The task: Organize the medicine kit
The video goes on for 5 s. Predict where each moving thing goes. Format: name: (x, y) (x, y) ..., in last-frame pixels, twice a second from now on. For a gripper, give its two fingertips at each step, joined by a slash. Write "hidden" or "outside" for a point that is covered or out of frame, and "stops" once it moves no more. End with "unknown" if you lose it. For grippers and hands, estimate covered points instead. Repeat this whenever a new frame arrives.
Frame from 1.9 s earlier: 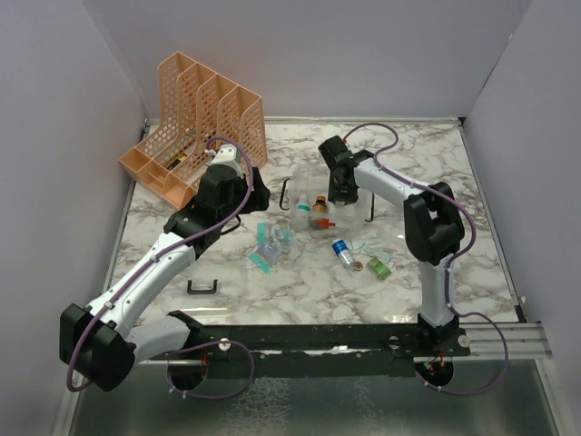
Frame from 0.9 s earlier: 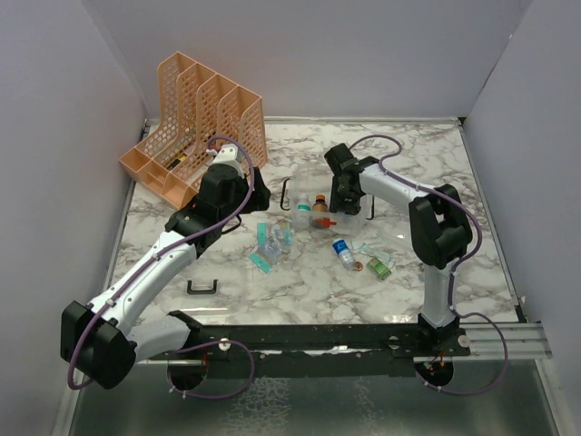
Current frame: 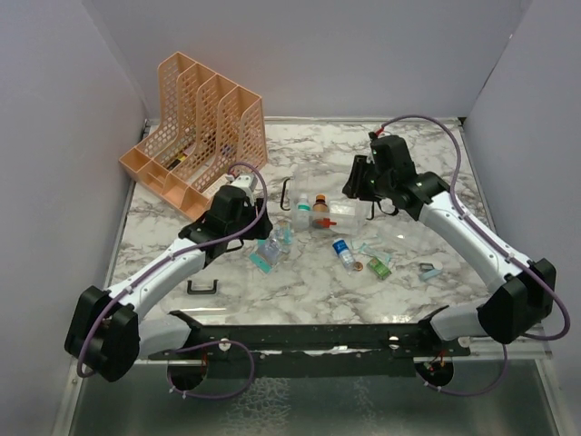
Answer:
clear zip bag with teal strip: (266, 255) (266, 256) (267, 258) (267, 258) (267, 256) (267, 227) (270, 197) (272, 179) (273, 178) (290, 174) (343, 162)
robot's left gripper: (255, 224)/(271, 226) (259, 239)/(270, 240) (265, 242)/(273, 244) (268, 244)/(273, 245) (266, 240)/(266, 240) (258, 205)/(258, 205) (259, 167)/(260, 167) (261, 165)/(261, 165) (263, 164)/(263, 164) (249, 170)/(269, 166) (249, 177)/(270, 175)
robot's right gripper: (344, 190)/(355, 191) (343, 191)/(353, 191) (341, 190)/(352, 191) (341, 189)/(351, 190) (335, 190)/(345, 190) (313, 194)/(325, 192) (281, 188)/(289, 185) (277, 174)/(283, 173) (276, 170)/(278, 169) (287, 166)/(289, 166) (345, 154)/(348, 154)

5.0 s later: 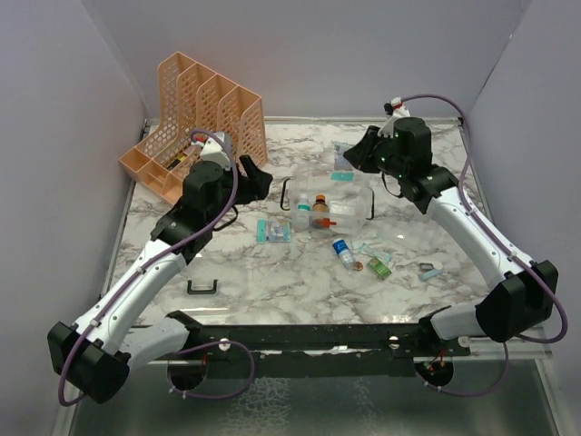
clear zip bag with teal strip: (343, 162) (342, 191) (356, 196) (351, 202) (348, 207) (344, 212) stops
robot's left gripper: (249, 177)/(270, 175) (254, 184)/(275, 182) (252, 185)/(273, 184) (252, 185)/(273, 184) (251, 185)/(273, 184) (251, 185)/(273, 184) (250, 213)/(272, 212) (253, 230)/(273, 230) (263, 225)/(273, 225) (269, 227)/(276, 226) (270, 229)/(278, 229)
robot's right gripper: (345, 154)/(349, 154) (343, 182)/(347, 182) (356, 194)/(360, 194) (353, 204)/(358, 204) (336, 209)/(345, 208) (329, 205)/(337, 205) (327, 177)/(336, 178) (329, 179)/(338, 180) (329, 187)/(337, 188) (334, 191)/(342, 193) (343, 199)/(351, 201)

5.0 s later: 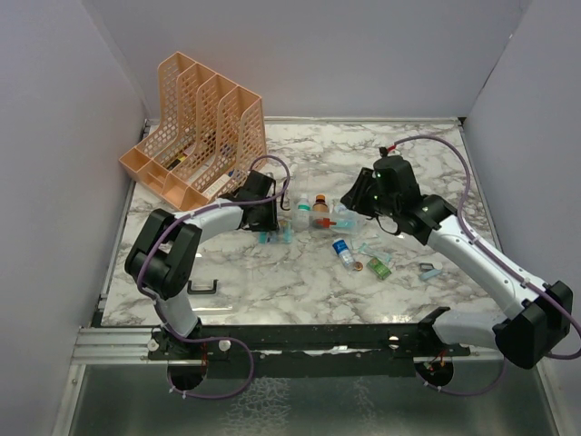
teal-edged bag of plasters: (275, 233) (275, 231) (277, 208) (280, 190) (292, 188) (305, 183) (318, 177) (346, 189) (340, 199) (340, 202) (339, 208)
robot's left gripper: (270, 229)/(278, 229) (271, 228)/(274, 228) (255, 213)/(258, 213) (275, 183)/(278, 184) (288, 185)/(290, 186) (284, 188)/(293, 189) (266, 195)/(287, 195) (260, 203)/(281, 202) stops
robot's right gripper: (343, 199)/(351, 201) (344, 199)/(352, 201) (326, 191)/(338, 194) (301, 186)/(313, 186) (298, 188)/(307, 189) (300, 190)/(303, 191) (327, 176)/(329, 177) (352, 185)/(355, 186) (342, 190)/(345, 191) (341, 194)/(344, 195) (341, 201)/(345, 202)

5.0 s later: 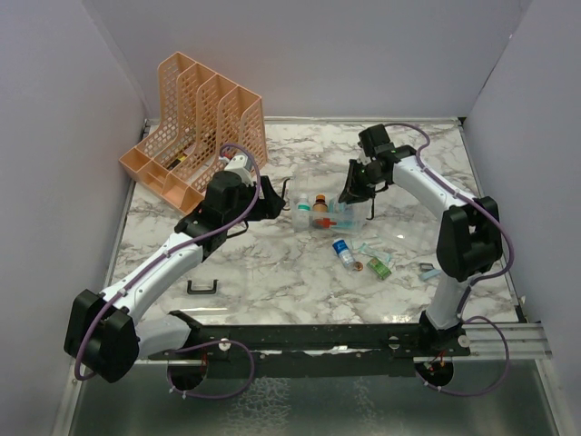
blue and white bandage roll: (343, 253) (343, 253) (343, 253) (343, 253) (343, 253) (343, 253) (343, 253) (343, 253) (344, 253) (344, 238) (341, 208)
robot's left gripper: (262, 202)/(284, 201) (263, 199)/(285, 198) (263, 199)/(284, 198) (259, 195)/(288, 201) (258, 198)/(287, 202) (259, 204)/(288, 207) (261, 205)/(290, 209) (257, 204)/(287, 206) (257, 212)/(286, 212) (246, 226)/(274, 222) (237, 225)/(266, 216)
robot's right gripper: (341, 201)/(344, 202) (342, 201)/(351, 204) (351, 191)/(363, 194) (384, 213)/(396, 218) (371, 249)/(384, 254) (346, 251)/(362, 253) (343, 246)/(354, 247) (341, 246)/(353, 246) (342, 251)/(350, 250) (338, 239)/(342, 238) (333, 181)/(337, 178)

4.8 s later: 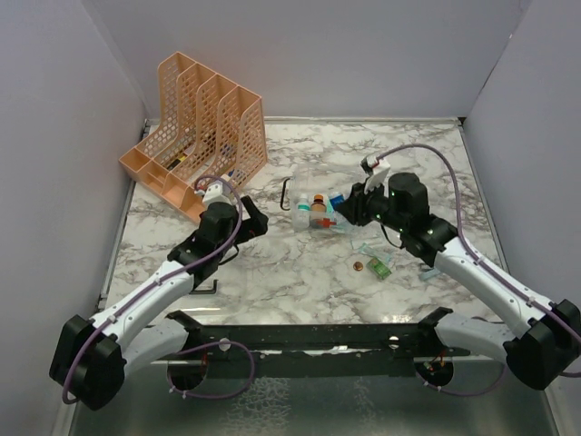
blue and white bandage roll: (341, 208) hidden hidden hidden hidden hidden hidden (321, 190) stops
robot's left gripper: (238, 226)/(266, 217) (230, 227)/(259, 216) (236, 217)/(266, 210) (237, 216)/(267, 210) (236, 215)/(267, 209) (236, 215)/(266, 209) (236, 215)/(266, 209) (236, 216)/(266, 209) (236, 214)/(266, 208) (242, 203)/(272, 201) (248, 211)/(277, 209)
robot's right gripper: (337, 205)/(341, 203) (321, 174)/(325, 170) (315, 183)/(317, 178) (313, 186)/(314, 181) (311, 186)/(312, 181) (309, 189)/(310, 184) (309, 189)/(312, 178) (307, 188)/(312, 174) (308, 161)/(319, 148) (353, 159)/(372, 158) (386, 216)/(404, 224)

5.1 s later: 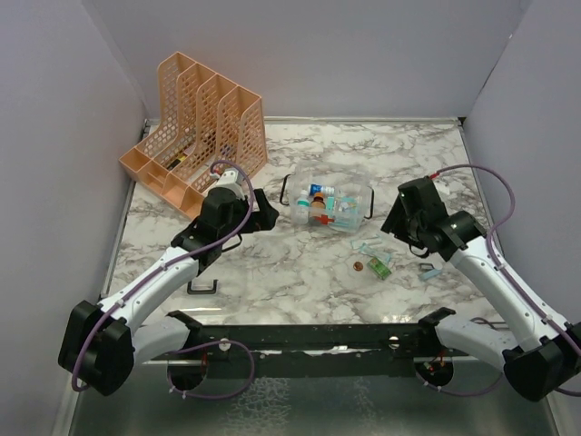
small green box: (379, 268) (379, 268) (379, 268) (381, 270) (382, 271) (383, 270) (389, 258) (413, 222) (411, 205) (402, 205) (404, 209)
robot's right gripper: (385, 225)/(404, 235) (376, 252)/(399, 262) (372, 256)/(392, 272) (372, 261)/(393, 280) (374, 260)/(391, 281) (378, 263)/(389, 279) (382, 252)/(394, 268) (414, 212)/(424, 229) (409, 197)/(414, 214) (405, 197)/(404, 214) (410, 198)/(407, 219)

